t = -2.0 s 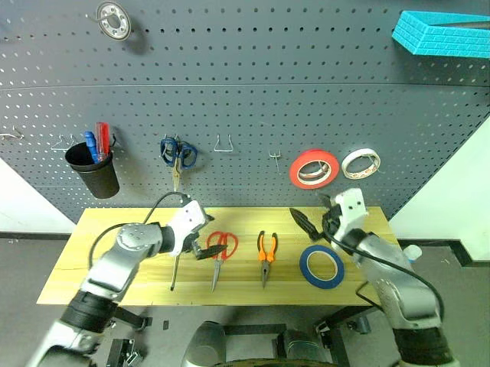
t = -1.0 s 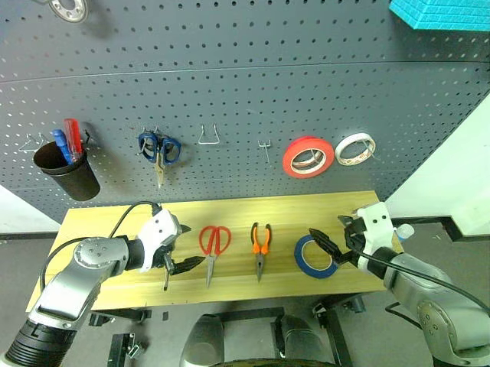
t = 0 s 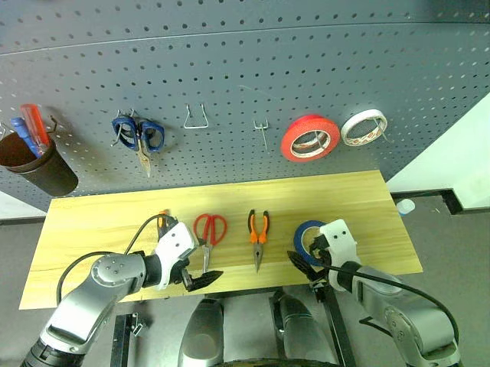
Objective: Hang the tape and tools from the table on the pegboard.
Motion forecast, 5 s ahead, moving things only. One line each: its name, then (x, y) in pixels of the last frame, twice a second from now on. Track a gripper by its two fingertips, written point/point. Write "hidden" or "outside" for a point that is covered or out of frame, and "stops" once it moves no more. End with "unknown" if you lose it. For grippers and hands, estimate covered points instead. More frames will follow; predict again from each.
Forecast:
blue tape roll: (316, 243) (317, 240) (317, 237) (319, 235) (319, 232) (313, 228) (312, 227) (312, 227) (313, 227) (315, 225) (317, 224)
orange and black pliers: (258, 238) (258, 235) (258, 231) stops
left gripper: (207, 242)/(224, 272) (206, 246)/(224, 277) (204, 250)/(222, 282) (202, 250)/(220, 285) (201, 250)/(218, 285) (201, 249)/(219, 283) (201, 247)/(219, 281) (201, 245)/(220, 278) (200, 250)/(218, 283) (200, 253)/(217, 287) (199, 254)/(215, 288)
right gripper: (287, 252)/(314, 239) (285, 252)/(311, 239) (284, 251)/(310, 238) (283, 248)/(309, 236) (286, 245)/(307, 234) (298, 242)/(308, 234) (297, 242)/(307, 235) (289, 242)/(305, 236) (280, 245)/(300, 236) (275, 246)/(297, 234) (280, 238)/(301, 229)

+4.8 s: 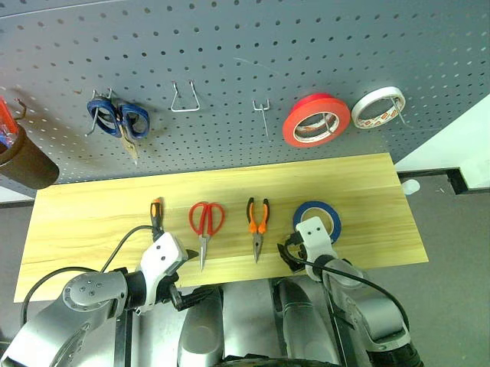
blue tape roll: (317, 224) (317, 224) (317, 223) (318, 222) (320, 223) (322, 222) (337, 233) (339, 197) (317, 159) (286, 159) (267, 164)
orange and black pliers: (258, 228) (258, 228) (258, 227) (257, 226) (257, 225) (257, 225) (258, 238) (256, 249) (258, 254) stops
left gripper: (199, 254)/(215, 288) (199, 254)/(215, 288) (200, 256)/(217, 290) (201, 259)/(217, 294) (199, 259)/(216, 293) (199, 245)/(220, 278) (208, 218)/(227, 249) (213, 203)/(232, 231) (210, 205)/(231, 230) (206, 207)/(228, 231) (205, 207)/(227, 232)
right gripper: (277, 244)/(299, 232) (285, 230)/(305, 223) (286, 234)/(306, 226) (287, 237)/(306, 228) (295, 237)/(307, 229) (300, 234)/(308, 227) (315, 244)/(324, 238) (313, 210)/(324, 204) (289, 174)/(302, 168) (262, 177)/(274, 170) (246, 182)/(257, 174)

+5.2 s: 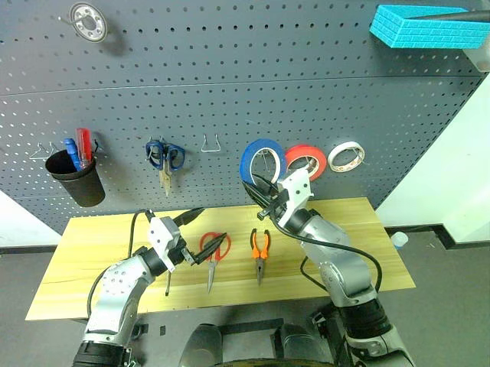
blue tape roll: (263, 164) (258, 159) (255, 154) (259, 155) (268, 164) (271, 169) (274, 173) (277, 174) (274, 170) (275, 163) (283, 153)
orange and black pliers: (260, 254) (262, 254) (264, 254) (266, 254) (266, 254) (266, 254) (266, 254) (266, 253) (266, 250) (265, 244) (266, 236)
left gripper: (204, 208)/(227, 233) (200, 206)/(223, 231) (196, 202)/(221, 227) (196, 197)/(221, 222) (197, 194)/(222, 220) (197, 196)/(222, 222) (198, 198)/(223, 224) (198, 199)/(222, 226) (196, 208)/(221, 236) (192, 227)/(217, 255) (183, 246)/(210, 272)
right gripper: (242, 180)/(253, 174) (237, 175)/(246, 168) (234, 168)/(242, 161) (235, 168)/(247, 159) (234, 171)/(261, 156) (239, 176)/(267, 161) (245, 182)/(273, 166) (251, 187)/(278, 172) (251, 208)/(275, 193) (247, 236)/(271, 220) (249, 239)/(277, 227)

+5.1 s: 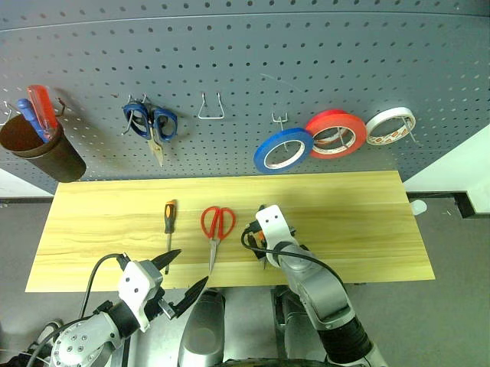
blue tape roll: (284, 151) (279, 150) (278, 149) (283, 145) (287, 141) (287, 141) (288, 141) (289, 141) (288, 143) (284, 149) (283, 153)
orange and black pliers: (266, 234) (266, 233) (266, 232) (266, 230) (267, 228) (266, 226) (266, 219) (266, 212) (254, 195) (234, 174) (200, 116)
left gripper: (181, 250)/(208, 276) (182, 248)/(210, 274) (184, 249)/(211, 277) (184, 258)/(211, 287) (185, 263)/(212, 293) (181, 260)/(207, 293) (175, 258)/(202, 290) (166, 256)/(193, 285) (160, 249)/(188, 274) (158, 239)/(188, 260) (155, 222)/(186, 238)
right gripper: (249, 239)/(279, 229) (256, 231)/(284, 226) (254, 233)/(282, 227) (255, 232)/(281, 226) (256, 232)/(278, 228) (262, 232)/(273, 229) (260, 227)/(273, 223) (259, 221)/(274, 214) (246, 207)/(266, 195) (224, 190)/(248, 173) (191, 139)/(218, 121)

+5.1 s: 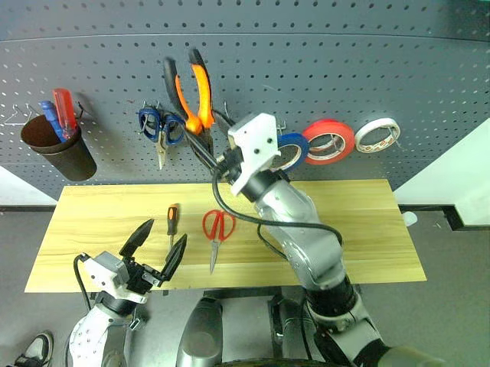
blue tape roll: (283, 154) (278, 155) (279, 155) (279, 154) (277, 154) (275, 154) (274, 153) (275, 152) (273, 153) stops
orange and black pliers: (193, 105) (207, 75) (210, 63) (204, 50) (191, 43) (189, 51) (189, 60) (186, 65) (178, 63) (186, 79) (194, 94)
left gripper: (154, 219)/(186, 234) (153, 214)/(187, 230) (155, 215)/(188, 232) (156, 219)/(189, 237) (156, 222)/(189, 241) (154, 224)/(188, 244) (151, 225)/(186, 245) (150, 224)/(186, 245) (150, 223)/(186, 244) (151, 221)/(187, 242) (153, 219)/(189, 240)
right gripper: (184, 128)/(212, 110) (194, 97)/(224, 83) (197, 85)/(226, 72) (191, 70)/(220, 57) (180, 61)/(209, 49) (178, 70)/(207, 58) (178, 77)/(206, 65) (175, 81)/(203, 69) (164, 82)/(195, 68) (161, 96)/(200, 79) (159, 109)/(206, 90)

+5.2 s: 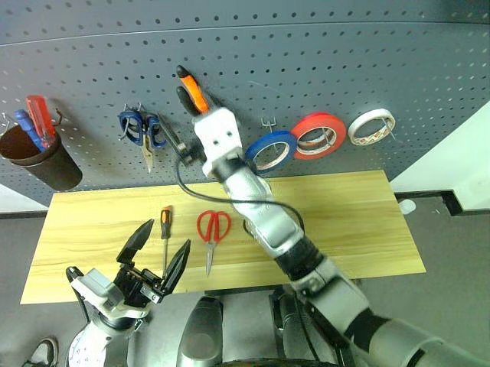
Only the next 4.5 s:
blue tape roll: (270, 152) (268, 151) (268, 158) (267, 168) (270, 171) (274, 171) stops
orange and black pliers: (197, 100) (194, 99) (198, 108) (205, 123) (211, 126) (217, 125) stops
left gripper: (153, 219)/(189, 239) (158, 215)/(192, 236) (163, 208)/(196, 227) (168, 202)/(200, 217) (167, 231)/(201, 240) (170, 260)/(207, 265) (178, 254)/(214, 258) (190, 256)/(226, 261) (192, 261)/(227, 266) (194, 255)/(230, 260)
right gripper: (158, 115)/(208, 94) (191, 141)/(229, 119) (221, 176)/(253, 151) (255, 228)/(278, 196) (256, 252)/(274, 218) (251, 266)/(265, 231) (249, 269)/(262, 232) (248, 274)/(260, 236) (248, 278)/(262, 240) (250, 279)/(263, 241)

